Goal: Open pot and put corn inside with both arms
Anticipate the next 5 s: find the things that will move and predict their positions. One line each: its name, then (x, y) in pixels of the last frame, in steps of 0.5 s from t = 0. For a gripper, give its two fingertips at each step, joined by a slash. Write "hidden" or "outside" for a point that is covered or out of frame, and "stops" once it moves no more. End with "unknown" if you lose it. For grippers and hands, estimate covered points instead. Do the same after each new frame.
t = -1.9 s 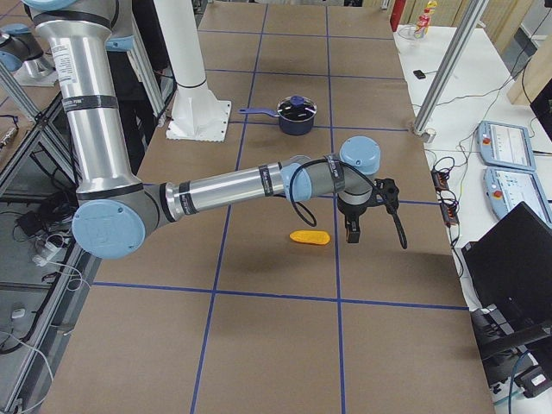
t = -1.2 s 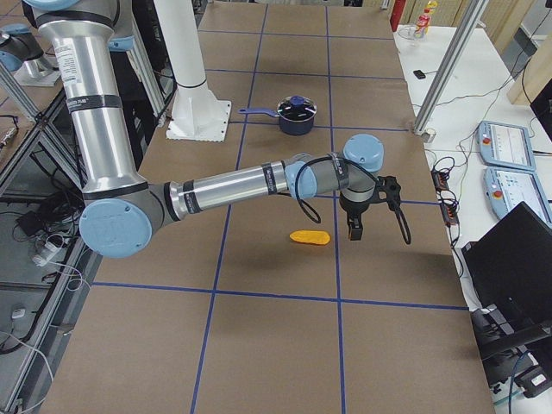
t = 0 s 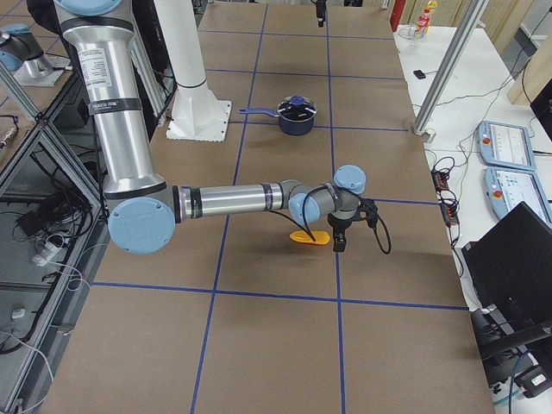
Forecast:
yellow corn cob: (310, 237) (310, 237) (310, 237) (310, 237) (310, 237) (310, 237) (310, 237) (310, 237) (312, 234) (314, 229) (317, 224)
robot's left gripper: (321, 22)/(319, 27) (307, 38)/(306, 45) (304, 49)/(304, 57) (305, 55)/(304, 63) (305, 67)/(306, 76) (306, 77)/(308, 88) (308, 83)/(309, 93) (309, 85)/(311, 96) (309, 88)/(310, 99) (303, 93)/(303, 105) (300, 97)/(300, 108)
robot's right gripper: (333, 226)/(336, 249) (330, 220)/(332, 242) (322, 217)/(323, 239) (316, 220)/(317, 242) (314, 223)/(315, 244) (314, 223)/(315, 244) (313, 225)/(314, 245) (313, 230)/(314, 246) (315, 231)/(315, 241) (317, 225)/(318, 235) (320, 221)/(321, 231)

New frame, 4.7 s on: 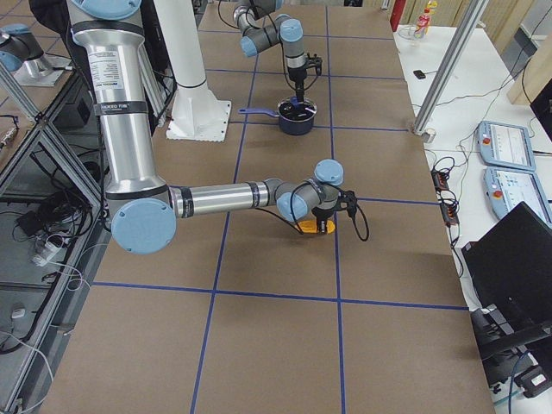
yellow corn cob: (315, 227) (318, 221) (321, 216) (324, 210) (321, 181) (316, 153) (303, 130) (297, 122) (290, 113) (285, 106) (288, 108)
glass lid with blue knob: (297, 107) (297, 105) (298, 103) (299, 101) (302, 84) (306, 69) (307, 61) (307, 57) (308, 53) stops
robot's left gripper: (301, 95)/(301, 107) (300, 98)/(299, 108) (300, 100)/(299, 107) (302, 93)/(301, 101) (306, 75)/(304, 82) (310, 62)/(306, 68) (312, 56)/(307, 61) (315, 49)/(310, 54) (313, 44)/(308, 48) stops
robot's right gripper: (319, 223)/(319, 233) (321, 220)/(322, 230) (323, 218)/(323, 228) (328, 206)/(328, 216) (332, 179)/(332, 189) (321, 151)/(319, 159) (309, 128)/(306, 135) (298, 111)/(295, 118) (290, 105)/(287, 112) stops

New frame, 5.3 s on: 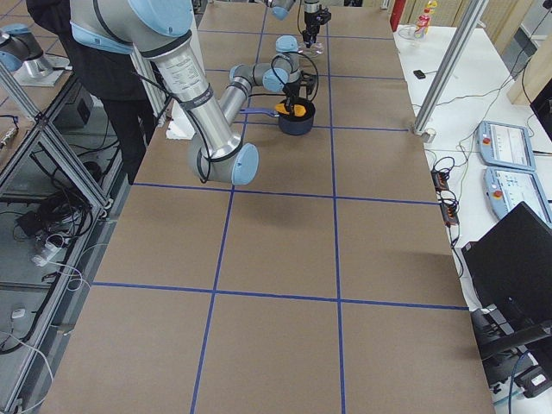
yellow corn cob: (290, 110) (294, 117) (295, 120) (295, 120) (295, 120) (295, 120) (295, 120) hidden hidden (295, 120) (295, 120)
robot's left gripper: (312, 43)/(307, 47) (311, 43)/(306, 47) (311, 43)/(306, 48) (311, 44)/(306, 49) (311, 45)/(306, 50) (313, 44)/(306, 49) (318, 31)/(311, 36) (324, 10)/(316, 15) outside/(318, 5) outside/(317, 1) outside
robot's right gripper: (294, 108)/(292, 115) (298, 107)/(296, 114) (304, 99)/(299, 113) (306, 98)/(300, 113) (306, 98)/(301, 113) (309, 97)/(304, 112) (334, 102)/(331, 118) (359, 137)/(361, 157) (364, 177)/(369, 201) (346, 215)/(350, 242) (332, 235)/(333, 263)

